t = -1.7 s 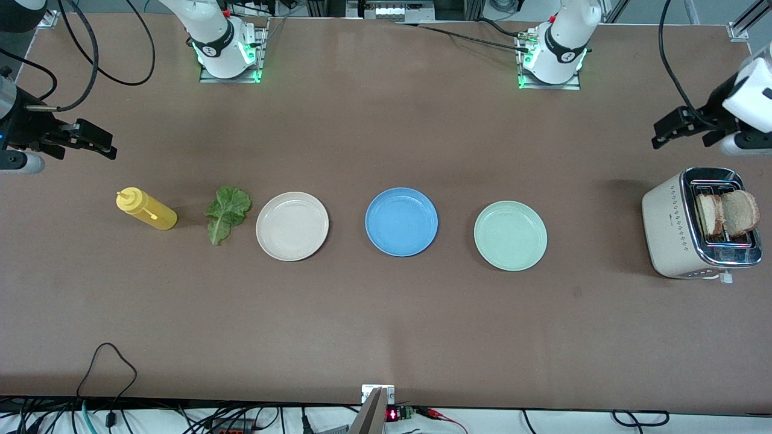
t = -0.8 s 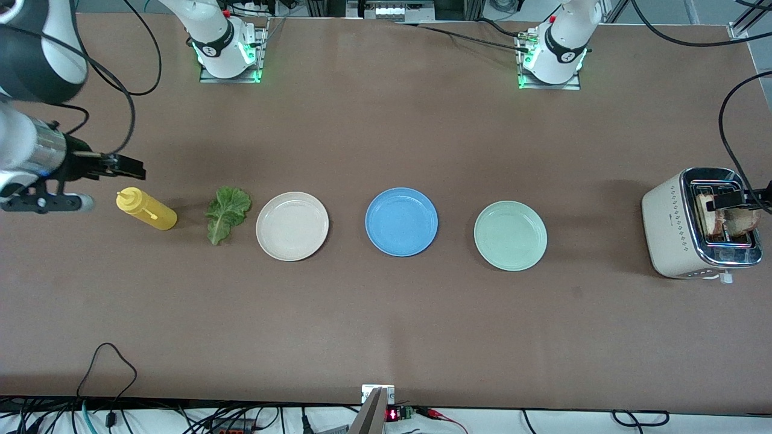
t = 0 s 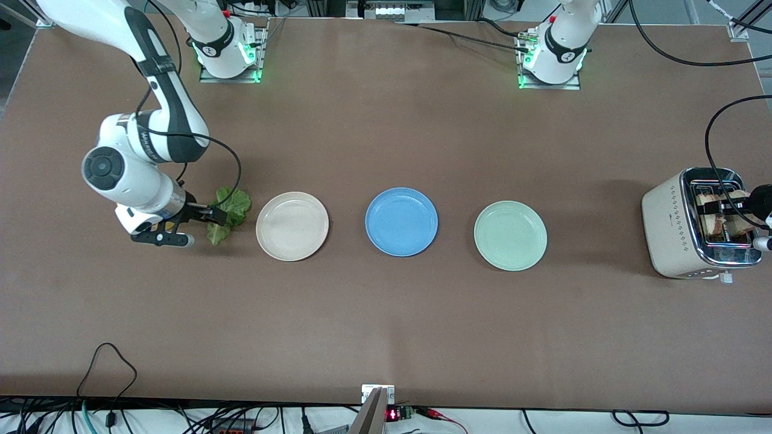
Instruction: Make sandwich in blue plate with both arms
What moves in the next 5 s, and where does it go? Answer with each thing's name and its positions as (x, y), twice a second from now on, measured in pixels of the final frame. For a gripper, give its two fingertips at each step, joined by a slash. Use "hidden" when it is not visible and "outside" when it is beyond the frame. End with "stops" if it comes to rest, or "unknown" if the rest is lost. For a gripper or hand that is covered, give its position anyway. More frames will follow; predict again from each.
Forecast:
green lettuce leaf: (227, 212) (227, 212) (227, 212) (225, 210) (224, 209) (218, 204) (257, 191) (279, 189) (288, 189) (330, 193) (375, 210)
bread slice: (708, 215) (722, 211) (730, 195) (582, 200) (448, 210) (407, 227) (393, 224) (391, 223) (398, 223) (404, 225) (405, 225)
robot's left gripper: (701, 210)/(719, 209) (713, 209)/(717, 209) (747, 180)/(751, 180) (599, 183)/(603, 184) (456, 197)/(459, 198) (415, 217)/(418, 218) (397, 215)/(400, 216) (394, 212)/(396, 213) (400, 219)/(412, 220) (428, 222)/(455, 224) (513, 229)/(547, 232)
robot's right gripper: (188, 220)/(221, 223) (204, 219)/(234, 225) (202, 220)/(231, 226) (207, 221)/(228, 226) (218, 225)/(220, 225) (210, 222)/(212, 223) (243, 209)/(245, 210) (273, 204)/(275, 205) (275, 205)/(277, 207) (310, 206)/(311, 208) (359, 223)/(359, 225)

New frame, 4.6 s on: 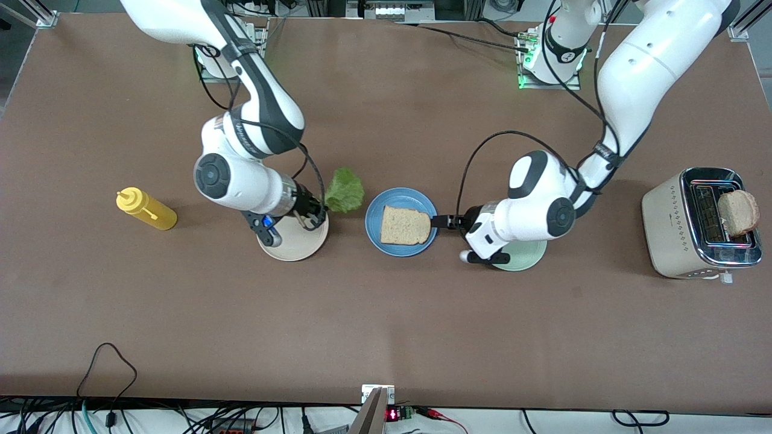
green lettuce leaf: (340, 194) (384, 214) (405, 220) (413, 221) stops
robot's left gripper: (433, 223)/(460, 225) (546, 232)/(583, 236) (675, 222)/(722, 222) (681, 215)/(731, 216) (673, 216)/(722, 217) (681, 220)/(730, 218) (671, 196)/(723, 194) (662, 172)/(714, 169) (659, 171)/(709, 169) stops
robot's right gripper: (323, 209)/(324, 211) (366, 228)/(367, 230) (394, 228)/(395, 229) (392, 222)/(398, 238) (362, 222)/(374, 252) (282, 215)/(304, 242) (172, 206)/(207, 218) (107, 186)/(149, 189) (74, 172)/(121, 172) stops

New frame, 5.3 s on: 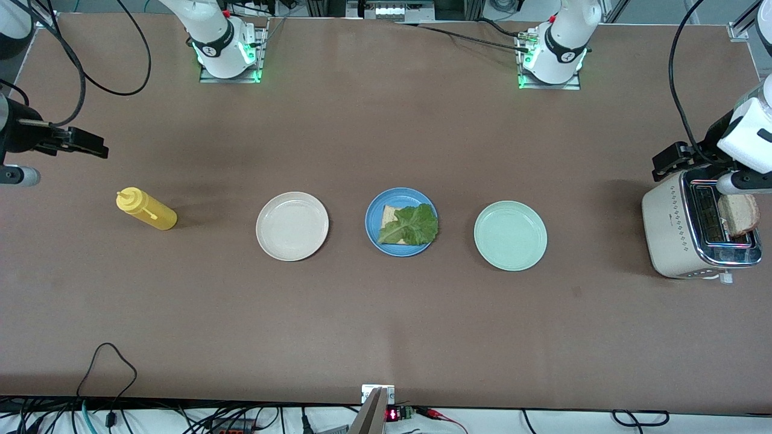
yellow mustard bottle: (147, 209) (147, 209) (147, 209) (147, 209) (147, 209) (147, 209) (147, 209) (147, 209) (152, 207) (162, 210) (169, 218)
robot's left gripper: (658, 176)/(707, 174) (658, 177)/(708, 175) (658, 177)/(708, 175) (659, 177)/(708, 175) (671, 186)/(719, 181) (739, 200)/outside (758, 208)/outside (734, 211)/(765, 216) (735, 210)/(754, 213) (740, 210)/(745, 211) outside
robot's right gripper: (58, 151)/(105, 154) (55, 154)/(101, 157) (59, 152)/(104, 154) (21, 164)/(60, 142) (56, 191)/(75, 158) (105, 210)/(118, 179) (124, 221)/(135, 191) (142, 222)/(151, 192) (155, 223)/(161, 195) (167, 221)/(171, 202) (170, 237)/(172, 217)

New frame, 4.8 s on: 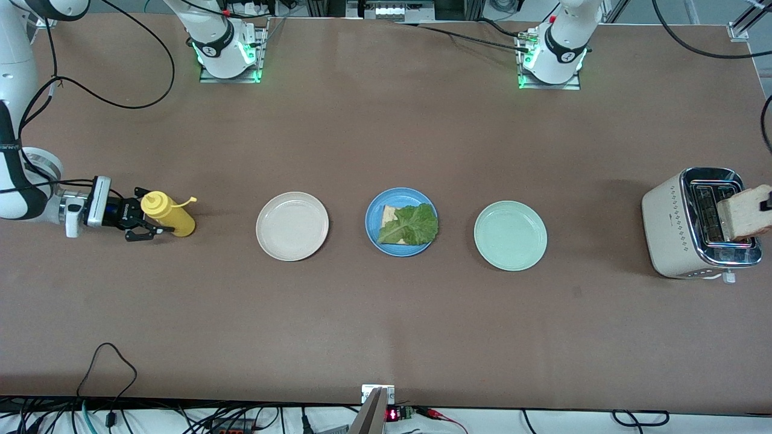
bread slice: (747, 212) (741, 201) (647, 209) (601, 217) (601, 222) (602, 225) (594, 226) (517, 228) (425, 228) (389, 216) (394, 215)
yellow mustard bottle: (169, 215) (170, 223) (217, 223) (276, 214) (307, 212) (317, 214) (275, 224) (178, 216) (156, 202) (152, 197) (146, 203)
robot's left gripper: (764, 207)/(770, 208) (767, 188)/outside (664, 199)/(668, 201) (611, 209)/(615, 210) (611, 214)/(616, 216) (614, 218)/(618, 219) (613, 218)/(617, 219) (532, 223)/(536, 225) (430, 222)/(434, 223) (397, 207)/(400, 208) (405, 208)/(408, 209)
robot's right gripper: (174, 229)/(177, 209) (171, 240)/(172, 218) (209, 240)/(211, 217) (261, 225)/(266, 203) (311, 217)/(316, 196) (315, 223)/(320, 204) (245, 236)/(253, 212) (173, 232)/(176, 207) (162, 218)/(162, 195) stops

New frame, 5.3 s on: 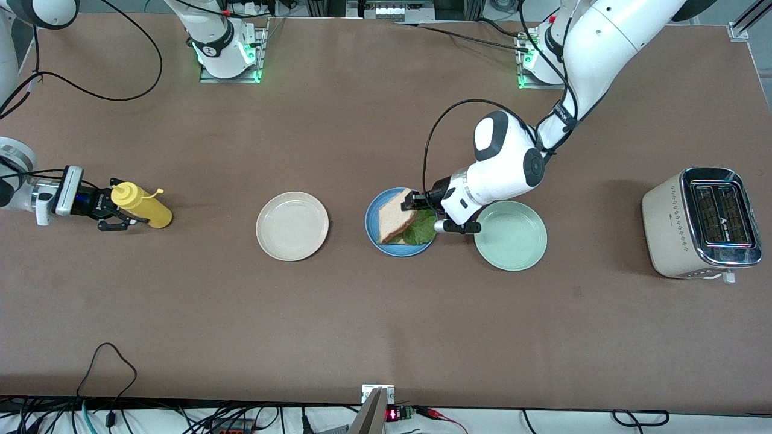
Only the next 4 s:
robot's left gripper: (403, 207)/(411, 208) (409, 214)/(433, 216) (422, 234)/(446, 235) (509, 243)/(533, 246) (601, 241)/(635, 246) (660, 234)/(704, 238) (683, 207)/(735, 207) (691, 163)/(744, 161) (670, 148)/(719, 147)
robot's right gripper: (148, 220)/(152, 200) (148, 221)/(152, 201) (132, 232)/(140, 200) (29, 226)/(46, 190) outside/(19, 135) (39, 161)/(82, 139) (47, 164)/(96, 159) (42, 162)/(91, 160) (37, 162)/(86, 160)

